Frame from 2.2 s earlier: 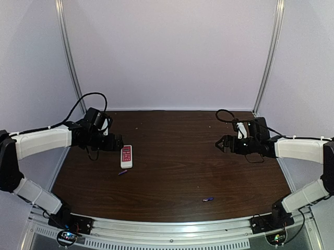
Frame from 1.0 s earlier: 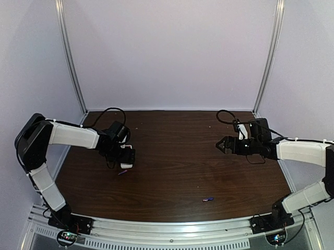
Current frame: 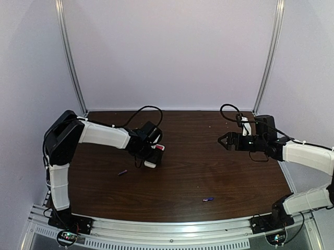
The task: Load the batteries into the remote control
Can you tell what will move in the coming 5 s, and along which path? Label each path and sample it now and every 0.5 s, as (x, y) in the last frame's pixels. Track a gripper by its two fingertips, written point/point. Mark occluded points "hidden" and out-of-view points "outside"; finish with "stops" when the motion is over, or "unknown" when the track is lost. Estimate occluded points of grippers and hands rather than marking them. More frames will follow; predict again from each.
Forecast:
white remote control with red face: (154, 156) (162, 157) (168, 156) (166, 145) (168, 142) (169, 143) (170, 145) (171, 145) (172, 144) (174, 142) (174, 138)
robot's left gripper: (149, 156)/(161, 160) (155, 158)/(163, 162) (165, 154)/(172, 159) (160, 140)/(166, 147) (164, 139)/(170, 147) (166, 142)/(173, 151) (165, 137)/(175, 150) (155, 137)/(167, 157) (165, 142)/(170, 158) (168, 145)/(168, 149) (170, 144)/(172, 148)
robot's right gripper: (218, 140)/(232, 141) (218, 139)/(231, 139) (210, 146)/(221, 139) (195, 136)/(205, 138) (185, 133)/(191, 141) (179, 137)/(182, 141) (179, 138)/(180, 140) (183, 142)/(184, 144) (184, 142)/(184, 145) (185, 139)/(185, 142) (188, 126)/(192, 141)

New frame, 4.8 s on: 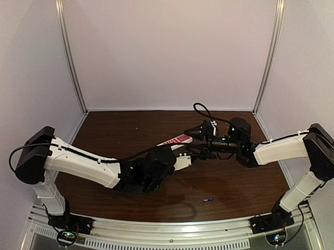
white remote control with red face: (175, 143) (172, 130) (179, 123) (181, 123) (182, 124) (185, 124) (192, 129) (193, 141) (195, 146) (197, 147) (199, 149)
robot's left gripper: (168, 145)/(169, 149) (164, 132)/(167, 136) (169, 127)/(170, 130) (177, 134)/(177, 136) (178, 129)/(178, 131) (167, 123)/(168, 126) (138, 129)/(149, 135) (122, 152)/(131, 160) (120, 162)/(126, 168) (118, 166)/(122, 170) (123, 174)/(125, 175)
robot's right gripper: (185, 132)/(186, 147) (200, 109)/(209, 115) (201, 117)/(205, 114) (194, 119)/(193, 117) (186, 120)/(185, 120) (186, 121)/(186, 121) (193, 124)/(194, 125) (193, 138)/(194, 138) (196, 143)/(197, 143) (197, 143)/(198, 144) (199, 144)/(200, 145)

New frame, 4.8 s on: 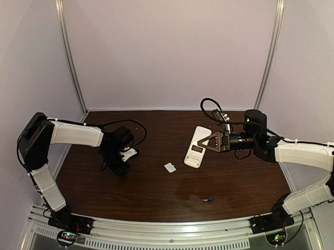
white remote control with red face: (198, 147) (201, 153) (197, 161) (193, 167) (189, 170) (188, 172) (188, 173) hidden hidden hidden hidden
purple battery: (123, 172) (131, 176) hidden hidden hidden hidden hidden hidden hidden hidden hidden
robot's left gripper: (121, 172)/(124, 175) (130, 177)/(131, 179) (154, 167)/(154, 169) (166, 173)/(166, 176) (172, 176)/(172, 179) (175, 181)/(174, 184) (175, 182)/(174, 184) (175, 181)/(174, 184) (175, 181)/(173, 186) (176, 175)/(174, 186) (165, 134)/(172, 151)
robot's right gripper: (198, 143)/(199, 144) (202, 149)/(202, 149) (199, 156)/(199, 157) (191, 165)/(192, 167) (189, 166)/(190, 168) (187, 168)/(188, 170) (185, 169)/(186, 170) (184, 167)/(185, 169) (184, 167)/(184, 169) (184, 166)/(184, 168) (184, 162)/(184, 163)

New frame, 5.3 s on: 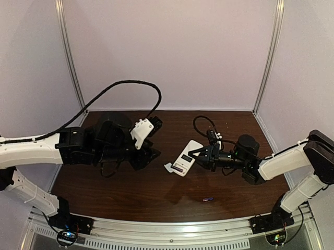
white remote control with red face: (187, 158) (188, 156) (189, 155) (189, 155) (189, 155) (189, 156) (189, 157) (186, 163) (184, 167) stops
purple battery: (177, 169) (177, 167) (178, 166) (178, 165) (178, 165) (179, 165) (179, 166) (177, 173) (175, 178) (174, 179) hidden
robot's left gripper: (152, 144)/(160, 153) (166, 155)/(171, 159) (171, 156)/(174, 158) (173, 158)/(175, 160) (175, 159)/(177, 160) (170, 151)/(175, 156) (171, 158)/(178, 170) (175, 166)/(174, 183) (174, 173)/(173, 185) (175, 175)/(173, 184) (175, 179)/(174, 185)
robot's right gripper: (189, 153)/(189, 155) (190, 149)/(190, 151) (191, 149)/(190, 152) (191, 149)/(190, 152) (191, 149)/(190, 152) (191, 149)/(191, 152) (191, 152)/(191, 154) (188, 158)/(188, 160) (185, 163)/(185, 165) stops

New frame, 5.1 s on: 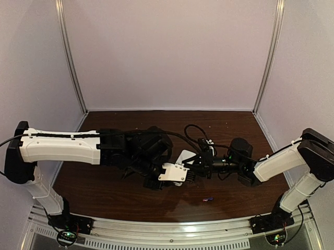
white remote control with red face: (182, 168) (182, 167) (182, 164) (182, 164) (184, 163) (186, 163) (187, 163) (188, 163) (188, 163) stops
purple battery: hidden hidden hidden (174, 176) (175, 174) (176, 174) (177, 175) (178, 175) (180, 174) stops
robot's left gripper: (175, 179)/(173, 185) (175, 176)/(172, 189) (176, 162)/(173, 181) (161, 146)/(165, 161) (163, 157)/(167, 163) (169, 164)/(173, 170) (171, 166)/(175, 170) (172, 168)/(175, 172) (174, 170)/(177, 172) (179, 172)/(181, 174) (171, 159)/(176, 166)
robot's right gripper: (182, 163)/(183, 165) (182, 162)/(182, 165) (183, 160)/(182, 162) (183, 160)/(183, 162) (184, 158)/(184, 160) (188, 158)/(188, 160) (188, 158)/(189, 161) (189, 158)/(189, 160) (190, 158)/(190, 160) (190, 159)/(190, 161) (190, 161)/(190, 162)

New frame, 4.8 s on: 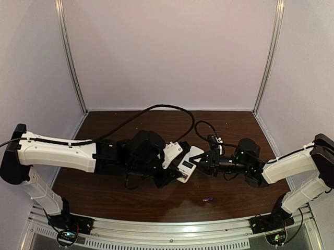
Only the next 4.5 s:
white remote control with red face: (190, 165) (190, 157) (203, 154) (205, 152) (208, 141) (213, 140) (217, 144) stops
purple battery: (181, 176) (184, 169) (201, 166) (195, 168) (175, 170) (175, 170) (175, 170) hidden hidden hidden
robot's left gripper: (178, 170)/(181, 175) (154, 150)/(168, 165) (147, 154)/(163, 167) (150, 155)/(164, 170) (154, 151)/(165, 161) (167, 160)/(172, 165) (176, 165)/(180, 169) (174, 168)/(177, 171) (178, 173)/(179, 174) (171, 184)/(172, 186)
robot's right gripper: (190, 160)/(190, 162) (191, 153)/(192, 154) (202, 152)/(204, 151) (200, 157)/(203, 155) (206, 140)/(208, 139) (211, 142)/(213, 142) (217, 141)/(219, 142) stops

